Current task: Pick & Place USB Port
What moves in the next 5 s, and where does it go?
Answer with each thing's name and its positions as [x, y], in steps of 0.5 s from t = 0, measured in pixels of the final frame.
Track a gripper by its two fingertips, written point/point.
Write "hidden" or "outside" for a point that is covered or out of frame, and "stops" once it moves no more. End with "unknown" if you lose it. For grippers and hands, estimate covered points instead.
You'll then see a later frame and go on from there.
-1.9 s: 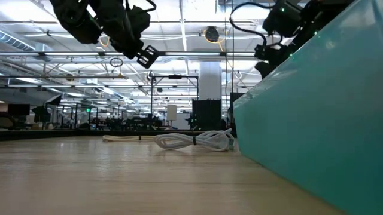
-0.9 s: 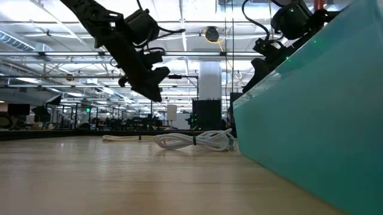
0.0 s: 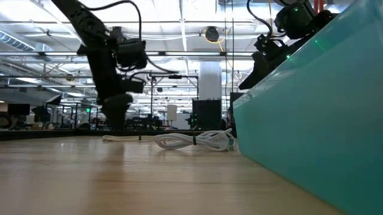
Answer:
cream bundled USB cable: [136, 139] [140, 139] [140, 136] [153, 105] [186, 45] [192, 25] [196, 25] [199, 30] [202, 39] [210, 54] hidden
robot's left gripper: [120, 130]/[124, 133] [125, 135]/[129, 136] [130, 150]/[132, 152] [149, 114]/[149, 114] [186, 47]/[186, 47] [189, 30]/[189, 30] [191, 27]/[191, 27] [199, 39]/[199, 39] [198, 38]/[198, 38] [187, 54]/[189, 51] [157, 91]/[161, 91]
robot's right gripper: [238, 89]/[238, 89] [238, 89]/[238, 89] [238, 88]/[238, 88] [233, 81]/[233, 81] [218, 47]/[219, 50] [204, 27]/[204, 36] [200, 20]/[201, 29] [200, 20]/[201, 29] [200, 27]/[201, 29] [202, 40]/[202, 40] [270, 72]/[271, 72]

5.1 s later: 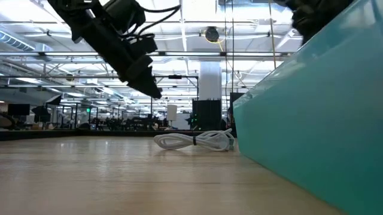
robot's left gripper: [157, 95]/[161, 96] [165, 113]/[168, 114] [171, 107]/[174, 107] [172, 105]/[175, 105] [173, 105]/[175, 105] [173, 105]/[175, 104] [172, 105]/[175, 105] [172, 105]/[175, 105] [178, 98]/[180, 98] [180, 95]/[184, 93] [178, 98]/[183, 97]
robot's right gripper: [295, 63]/[295, 63] [366, 71]/[366, 71] outside outside outside outside outside outside [274, 0]/[276, 12] [258, 53]/[262, 56] [269, 99]/[272, 102]

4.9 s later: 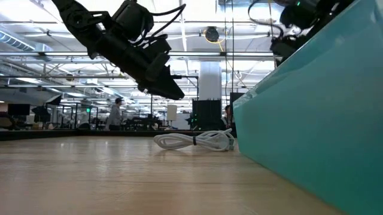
thick off-white coiled cable: hidden hidden hidden hidden hidden hidden hidden hidden hidden [244, 67] [278, 53]
robot's left gripper: [179, 98]/[183, 96] [178, 99]/[183, 97] [177, 101]/[181, 99] [175, 103]/[180, 101] [174, 104]/[179, 102] [174, 104]/[179, 102] [174, 104]/[178, 103] [174, 105]/[178, 103] [175, 104]/[179, 102] [174, 105]/[177, 103] [174, 103]/[179, 98]
robot's right gripper: [267, 92]/[270, 95] [277, 128]/[277, 130] [285, 144]/[283, 144] [276, 138]/[273, 136] [273, 131]/[270, 130] [273, 132]/[270, 131] [272, 148]/[269, 145] [271, 146]/[270, 146] [245, 110]/[245, 109] [226, 68]/[226, 69] [310, 4]/[305, 8]

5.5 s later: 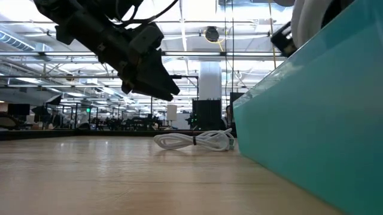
thick off-white coiled cable: [311, 39] [305, 48] [306, 51] [311, 55] hidden hidden hidden hidden hidden hidden hidden
robot's left gripper: [172, 97]/[178, 92] [170, 98]/[176, 92] [165, 104]/[170, 98] [163, 106]/[169, 101] [162, 107]/[168, 101] [164, 105]/[169, 100] [172, 99]/[178, 94] [177, 102]/[176, 93] [173, 98]/[167, 94] [188, 117]/[182, 113] [170, 144]/[164, 146]
robot's right gripper: [320, 63]/[314, 65] [315, 105]/[309, 106] [298, 81]/[293, 81] [308, 81]/[301, 81] [314, 60]/[295, 64] [277, 49]/[259, 51] [246, 75]/[240, 73] [229, 85]/[229, 81] [233, 105]/[236, 102] [234, 111]/[238, 108] [235, 112]/[239, 109]

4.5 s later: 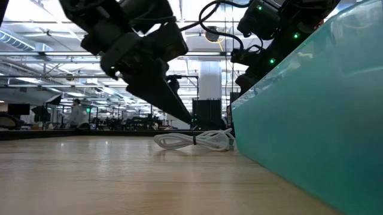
white bundled USB cable: [194, 141] [194, 141] [183, 99] [173, 34] hidden hidden hidden hidden hidden hidden [207, 12]
robot's left gripper: [188, 117]/[182, 113] [170, 144]/[164, 146] [161, 141]/[160, 141] [146, 33]/[146, 33] outside outside outside outside [208, 1]/[208, 1] [208, 2]/[208, 1] [194, 45]/[198, 41]
robot's right gripper: [234, 111]/[238, 108] [235, 112]/[239, 109] [236, 112]/[240, 109] [213, 52]/[218, 54] outside/[209, 4] outside outside outside outside outside [206, 6]/[206, 7]

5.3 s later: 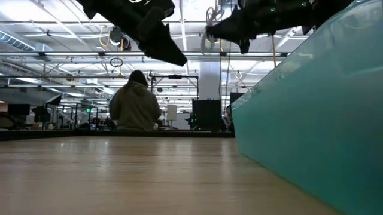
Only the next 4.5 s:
white bundled USB cable: [211, 29] [248, 53] hidden hidden hidden hidden hidden hidden hidden hidden
robot's left gripper: [184, 62]/[186, 60] [171, 75]/[171, 74] [169, 80]/[168, 79] [168, 84]/[168, 83] [167, 83]/[167, 80] [167, 83]/[168, 80] [167, 83]/[167, 81] [165, 84]/[165, 82] stops
robot's right gripper: [206, 32]/[206, 32] [237, 72]/[237, 72] [289, 80]/[289, 80] [338, 81]/[339, 81] outside outside outside outside outside outside

